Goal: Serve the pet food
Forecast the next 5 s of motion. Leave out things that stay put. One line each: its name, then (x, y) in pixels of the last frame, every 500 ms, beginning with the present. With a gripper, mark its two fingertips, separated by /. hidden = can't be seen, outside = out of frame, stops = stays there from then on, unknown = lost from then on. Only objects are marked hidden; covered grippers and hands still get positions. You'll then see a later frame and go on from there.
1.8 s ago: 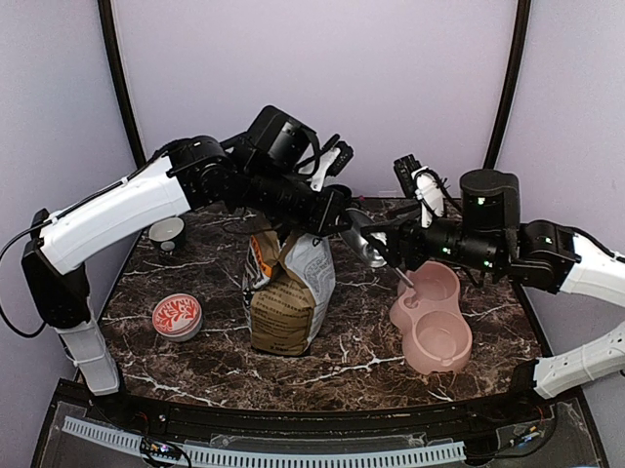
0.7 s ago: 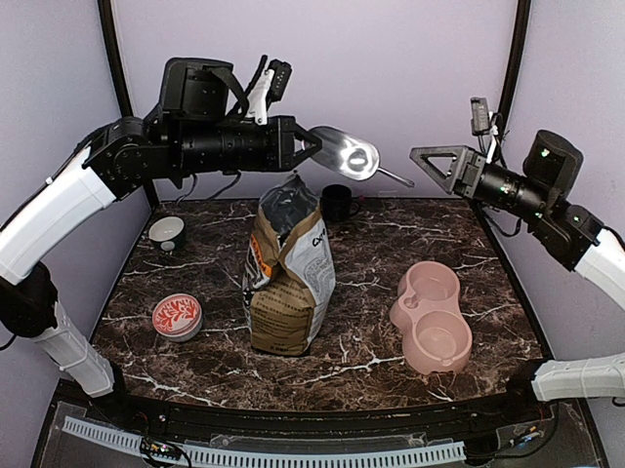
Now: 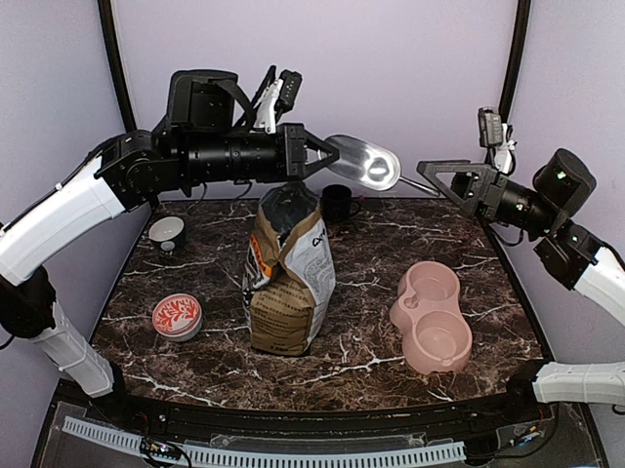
robot's right gripper: (425, 170)/(419, 167) (417, 175)/(412, 173) (414, 183)/(411, 181) (409, 184)/(406, 182) (400, 180)/(395, 177) (398, 172)/(396, 170) (402, 169)/(400, 167) (404, 170)/(402, 168) (406, 170)/(405, 168) (405, 172)/(404, 170) (402, 179)/(400, 177)

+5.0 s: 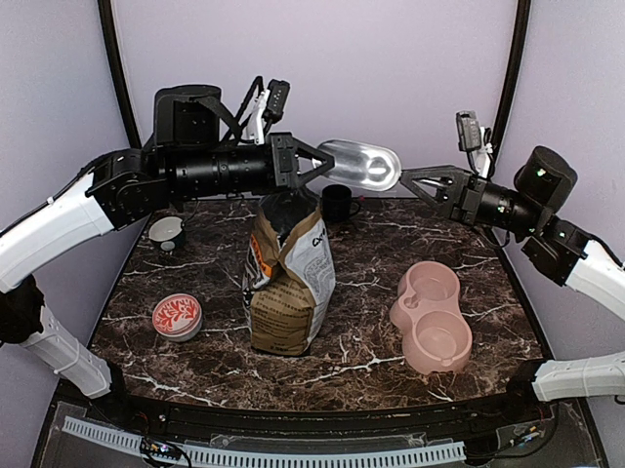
metal scoop: (367, 167) (368, 167) (371, 173) (385, 189) (398, 207) (404, 212) (415, 216) (416, 220) (413, 218) (402, 209) (371, 209)
brown and white pet food bag: (289, 273) (289, 273) (289, 273) (289, 273) (289, 273) (289, 273) (287, 272) (282, 266) (273, 267) (279, 272) (290, 279)
robot's left gripper: (329, 162)/(330, 162) (329, 164)/(330, 164) (332, 165)/(334, 164) (278, 147)/(302, 148) (251, 184)/(278, 189) (253, 205)/(273, 209) (265, 217)/(266, 217) (248, 203)/(249, 203) (244, 198)/(244, 198) (270, 205)/(271, 205) (301, 214)/(302, 214)
robot's right gripper: (402, 179)/(400, 177) (403, 176)/(402, 175) (409, 179)/(409, 178) (415, 197)/(416, 196) (423, 213)/(425, 213) (428, 218)/(431, 217) (436, 221)/(440, 220) (438, 225)/(441, 224) (434, 228)/(437, 227) (436, 207)/(438, 207) (403, 204)/(404, 204)

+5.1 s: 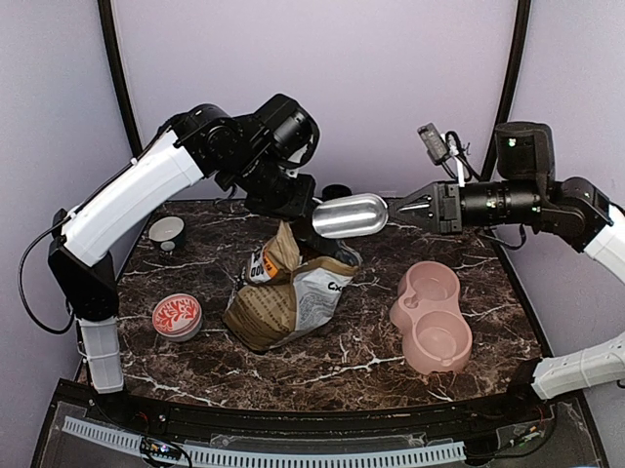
metal scoop: (358, 214) (344, 241) (344, 264) (348, 266) (345, 267) (334, 271) (330, 275) (329, 276) (330, 275) (338, 270) (348, 265)
brown and white pet food bag: (291, 281) (298, 284) (302, 285) stops
robot's left gripper: (302, 214)/(303, 214) (314, 219)/(314, 220) (324, 226)/(325, 226) (330, 225)/(331, 225) (332, 226)/(332, 226) (333, 228)/(334, 228) (336, 232)/(337, 232) (337, 235)/(338, 235) (332, 232)/(333, 232) (326, 229)/(327, 229) (323, 226)/(323, 226)
robot's right gripper: (389, 211)/(391, 211) (364, 236)/(368, 234) (366, 255)/(371, 254) (382, 260)/(387, 259) (378, 262)/(383, 261) (358, 265)/(363, 263) (352, 270)/(356, 270) (349, 275)/(352, 276) (357, 272)/(359, 273) (368, 268)/(370, 269) (376, 263)/(379, 264)

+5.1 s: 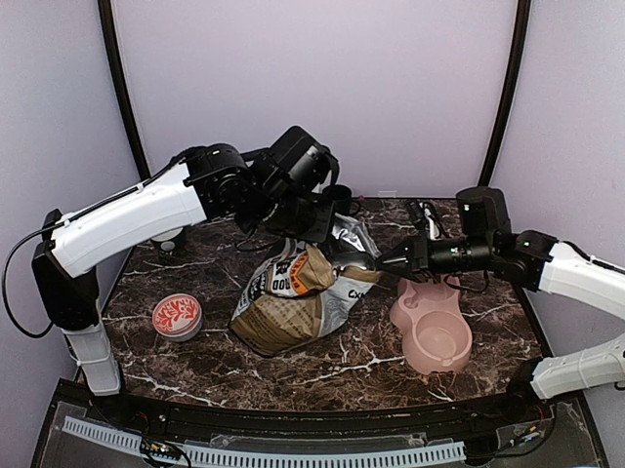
metal scoop: (351, 263) (352, 262) (356, 260) (359, 254) (363, 245) (373, 234) (399, 226) (427, 233) (439, 249) (452, 263) (464, 278)
brown and white pet food bag: (304, 287) (304, 286) (303, 286) (302, 285) (301, 284) (300, 283) (298, 281) (296, 281) stops
brown kibble: hidden hidden hidden (336, 259) (344, 248) (362, 238) (393, 230) (424, 237) (438, 253) (449, 267) (457, 282)
robot's left gripper: (322, 226)/(322, 226) (319, 225)/(320, 225) (318, 224)/(319, 224) (318, 224)/(319, 224) (313, 222)/(314, 222) (308, 220)/(309, 220) (298, 217)/(299, 217) (295, 216)/(295, 216) (291, 216)/(292, 216) (290, 216)/(291, 216) (284, 216)/(285, 216)
robot's right gripper: (378, 262)/(380, 264) (379, 261)/(381, 264) (382, 260)/(383, 263) (387, 253)/(388, 256) (392, 243)/(392, 247) (403, 235)/(402, 239) (432, 224)/(431, 227) (458, 236)/(458, 239) (465, 253)/(465, 256) (471, 270)/(472, 273) (483, 280)/(485, 283)

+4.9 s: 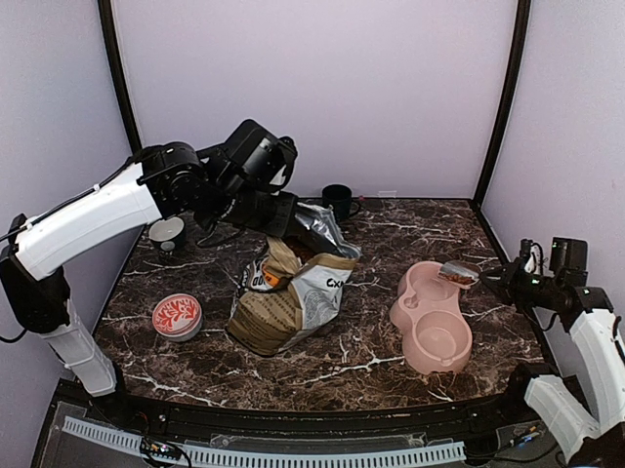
metal scoop: (464, 275) (465, 286) (464, 286) (456, 287) (442, 284) (425, 280) (411, 269) (412, 259) (421, 243) (394, 247) (380, 242)
pink double pet bowl: (432, 318) (432, 318) (432, 318) (432, 318) (430, 318) (425, 318) (412, 310) (408, 305) stops
brown kibble: (458, 279) (456, 290) (430, 291) (424, 291) (421, 291) (418, 291) (406, 285) (398, 280) stops
robot's left gripper: (286, 216)/(287, 216) (281, 215)/(282, 216) (281, 215)/(282, 215) (281, 214)/(281, 214) (279, 212)/(279, 213) (277, 212)/(278, 212) (278, 210)/(279, 210) (281, 210)/(282, 210) (307, 219)/(307, 220) (321, 228)/(322, 228) (322, 229)/(322, 229)
robot's right gripper: (482, 276)/(484, 279) (484, 285)/(486, 288) (481, 284)/(483, 287) (473, 284)/(476, 287) (454, 282)/(457, 284) (437, 277)/(440, 279) (420, 263)/(423, 265) (425, 256)/(428, 257) (444, 240)/(447, 242) (418, 248)/(420, 249) (405, 241)/(407, 242)

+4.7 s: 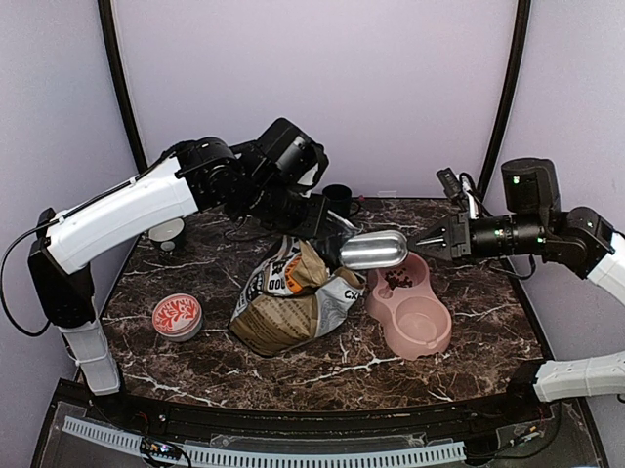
metal scoop: (381, 249) (379, 236) (377, 238) (375, 249) (367, 257) (343, 268) (326, 275) (327, 274) (333, 269) (343, 263) (350, 259)
robot's right gripper: (409, 245)/(411, 246) (402, 236)/(405, 237) (399, 232)/(402, 232) (380, 244)/(384, 244) (390, 249)/(394, 248) (360, 262)/(365, 261) (343, 269)/(348, 268) (344, 271)/(347, 271) (360, 264)/(363, 265) (368, 260)/(371, 262) (376, 257)/(378, 259)

